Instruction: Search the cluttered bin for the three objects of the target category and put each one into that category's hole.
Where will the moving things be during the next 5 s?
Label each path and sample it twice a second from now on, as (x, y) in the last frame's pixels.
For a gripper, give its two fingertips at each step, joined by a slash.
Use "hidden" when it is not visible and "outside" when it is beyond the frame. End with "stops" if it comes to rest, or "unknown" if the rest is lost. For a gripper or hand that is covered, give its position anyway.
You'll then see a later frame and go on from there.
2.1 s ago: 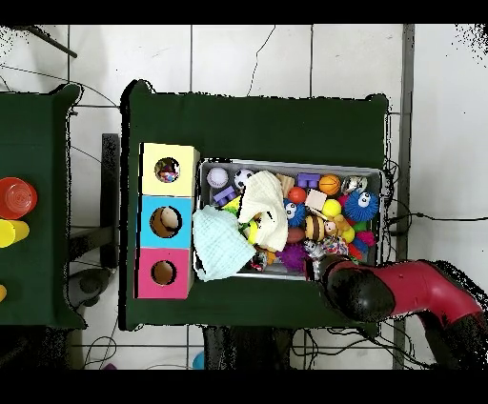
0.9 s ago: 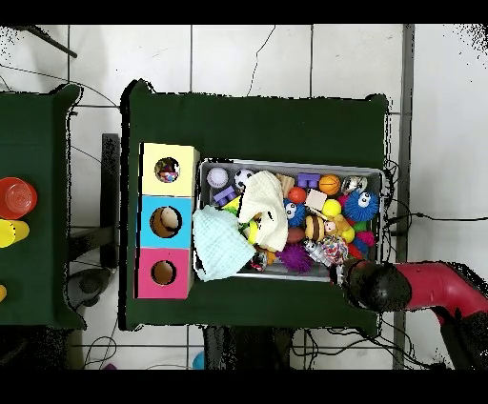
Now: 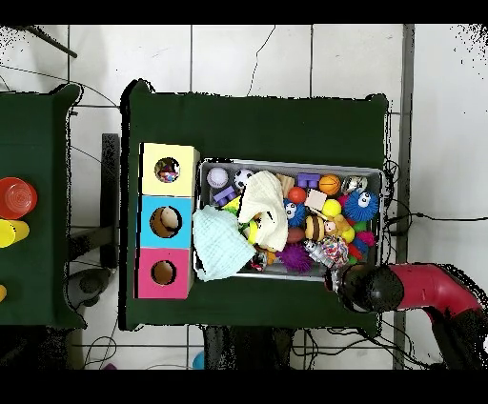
robot gripper: (328, 266)/(350, 268) (326, 268)/(348, 268) (324, 268)/(346, 267) (325, 268)/(347, 264) (327, 265)/(348, 261) (328, 263)/(350, 258) (331, 262)/(352, 258) (334, 263)/(355, 259) (334, 258)/(356, 256) (332, 249)/(353, 250) (327, 243)/(349, 245)

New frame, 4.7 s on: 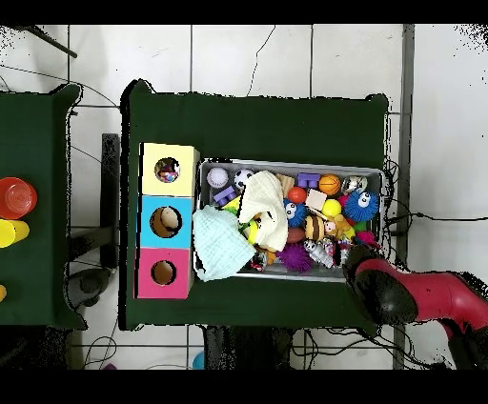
robot gripper: (331, 245)/(352, 246) (325, 242)/(346, 244) (318, 241)/(339, 243) (316, 245)/(337, 245) (319, 248)/(341, 247) (322, 250)/(343, 248) (324, 251)/(345, 248) (326, 251)/(347, 249) (328, 251)/(342, 249) (330, 251)/(341, 250) (332, 248)/(343, 247)

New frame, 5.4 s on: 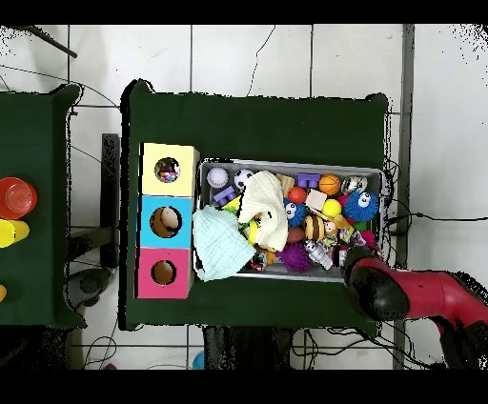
crumpled multicolored paper: (344, 239) (345, 222) (324, 209) (295, 197) (255, 184) (217, 164) (199, 141) (213, 125) (230, 115) (223, 109) (213, 105)
robot gripper: (339, 240)/(349, 240) (339, 223)/(351, 223) (317, 210)/(329, 211) (289, 198)/(301, 199) (248, 186)/(260, 187) (210, 167)/(223, 166) (192, 144)/(204, 144) (206, 128)/(218, 128) (222, 118)/(234, 118) (216, 112)/(228, 113) (206, 108)/(218, 108)

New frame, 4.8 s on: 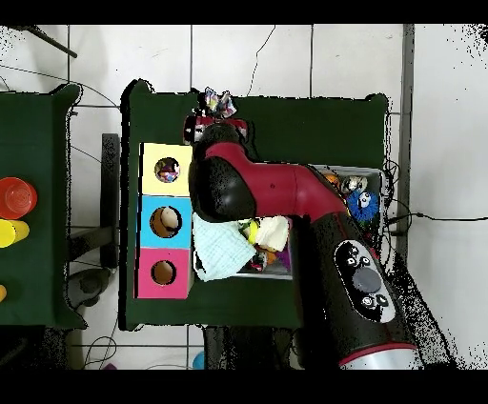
crumpled multicolored paper: (220, 105) (203, 104) (196, 114) (188, 127) (181, 139) (178, 148) (176, 154) (171, 161) (167, 169) stops
robot gripper: (213, 108)/(225, 109) (196, 107)/(208, 107) (190, 117)/(202, 118) (182, 129)/(194, 130) (175, 141)/(187, 143) (172, 150)/(183, 153) (170, 156)/(180, 159) (166, 162)/(177, 165) (163, 169)/(173, 173) stops

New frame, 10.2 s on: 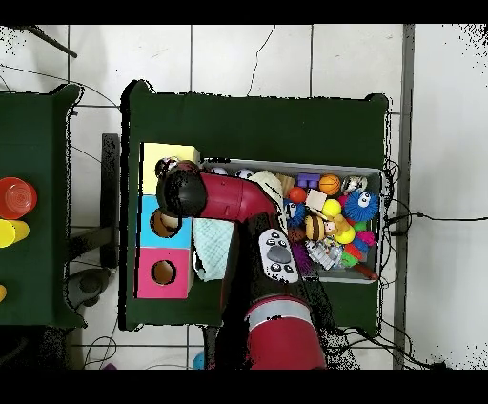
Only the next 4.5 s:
robot gripper: (162, 169)/(180, 171) (164, 172)/(181, 166) (173, 171)/(186, 154) (173, 168)/(184, 149) (171, 169)/(182, 150) (168, 177)/(180, 158) (186, 183)/(198, 164) (211, 188)/(224, 169) (230, 195)/(243, 176) (237, 204)/(249, 184)

